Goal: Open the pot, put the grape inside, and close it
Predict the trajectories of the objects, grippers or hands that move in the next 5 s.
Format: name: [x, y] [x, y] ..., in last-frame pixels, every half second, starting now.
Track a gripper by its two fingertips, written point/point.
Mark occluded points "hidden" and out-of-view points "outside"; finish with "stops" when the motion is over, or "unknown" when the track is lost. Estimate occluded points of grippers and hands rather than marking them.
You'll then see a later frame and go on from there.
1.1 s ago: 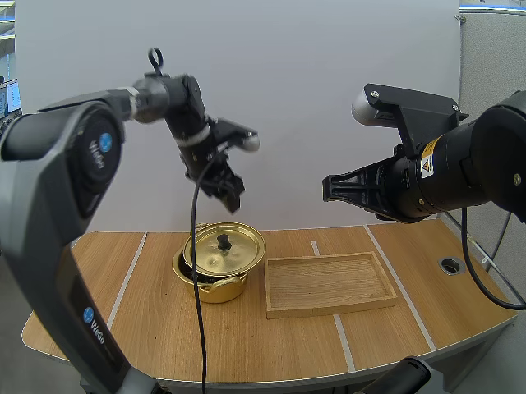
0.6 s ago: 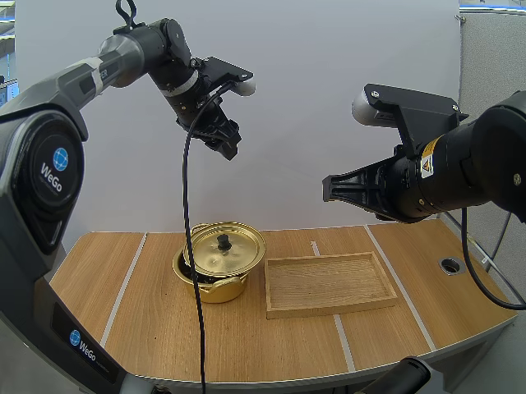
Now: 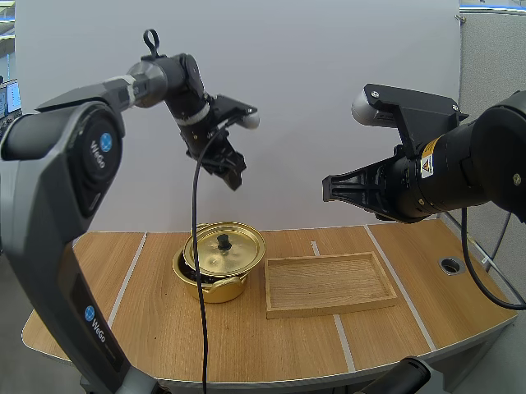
gold pot lid with black knob: [224, 249] [224, 249] [224, 249] [224, 248] [224, 241] [218, 230] [213, 251] [214, 255] stops
left gripper: [235, 189]/[228, 182] [235, 236]/[226, 226] [234, 247]/[225, 236] [231, 249]/[224, 241] [227, 240]/[223, 235] [222, 230]/[218, 225] [217, 251]/[213, 246] [218, 255]/[213, 250] [220, 259]/[212, 251] [225, 250]/[211, 234] [218, 192]/[208, 182]

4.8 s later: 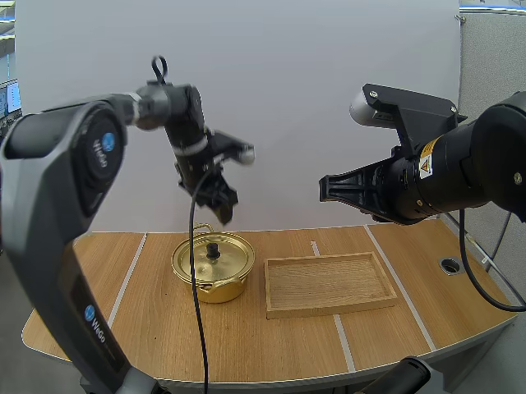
left gripper: [225, 224]/[212, 210] [203, 146]/[194, 142] [157, 83]/[140, 78] [96, 79]/[87, 40] [126, 161]/[99, 123] [162, 235]/[121, 201] [195, 275]/[154, 246] [198, 296]/[158, 269] [201, 312]/[162, 286] [201, 316]/[163, 290] [201, 316]/[163, 291]
right gripper: [321, 190]/[382, 185] [325, 189]/[387, 184] [340, 186]/[402, 181] [368, 182]/[432, 178] [374, 194]/[436, 187] [369, 210]/[424, 199] [328, 256]/[371, 235] [321, 299]/[362, 278] [322, 313]/[362, 291] stops

